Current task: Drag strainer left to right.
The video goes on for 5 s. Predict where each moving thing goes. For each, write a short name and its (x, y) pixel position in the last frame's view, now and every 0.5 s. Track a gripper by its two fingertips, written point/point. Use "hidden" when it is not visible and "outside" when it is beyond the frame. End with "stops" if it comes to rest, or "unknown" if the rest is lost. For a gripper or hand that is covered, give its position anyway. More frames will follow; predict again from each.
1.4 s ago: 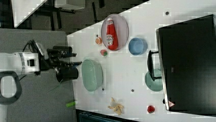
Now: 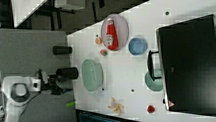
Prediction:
green oval strainer: (92, 75) (92, 75) (92, 75) (93, 75) (96, 75) (99, 74) (105, 74) (112, 73) (120, 72) (126, 71) (128, 71)
black robot gripper: (70, 79)/(73, 90) (79, 76)/(81, 88) (87, 73)/(89, 86) (95, 71)/(97, 84) (98, 69)/(100, 83) (101, 67)/(103, 81) (108, 66)/(110, 81) (117, 64)/(119, 79) (125, 62)/(128, 78) (132, 61)/(136, 77) (133, 61)/(136, 77)

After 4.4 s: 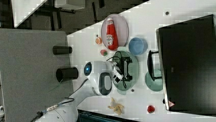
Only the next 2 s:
black robot gripper: (132, 61)/(136, 77) (133, 61)/(136, 77) (124, 61)/(128, 77) (89, 61)/(92, 78) (70, 60)/(74, 78)

